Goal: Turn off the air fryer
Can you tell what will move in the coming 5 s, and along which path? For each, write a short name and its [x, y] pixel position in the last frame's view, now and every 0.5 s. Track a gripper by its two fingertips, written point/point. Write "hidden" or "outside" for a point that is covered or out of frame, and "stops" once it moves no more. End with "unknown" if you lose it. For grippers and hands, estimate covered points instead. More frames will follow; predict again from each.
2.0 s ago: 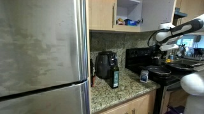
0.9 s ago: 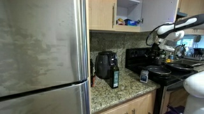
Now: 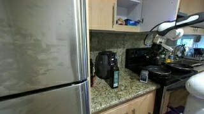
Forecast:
gripper: [151, 61]/[147, 60] [152, 52]/[149, 50] [151, 51]/[148, 49] [142, 48]/[139, 47] [133, 47]/[130, 46] [134, 47]/[130, 46] [135, 49]/[131, 47] [135, 57]/[129, 55] [135, 54]/[128, 53] [131, 53]/[125, 51] [132, 54]/[126, 52]

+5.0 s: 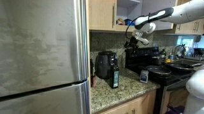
gripper: [132, 54]/[126, 52] [138, 55]/[130, 53] [138, 55]/[130, 53] [138, 55]/[130, 53] [132, 60]/[125, 59] [130, 61]/[123, 60] [127, 64]/[121, 64] [123, 62]/[117, 61] [122, 62]/[116, 61] stops

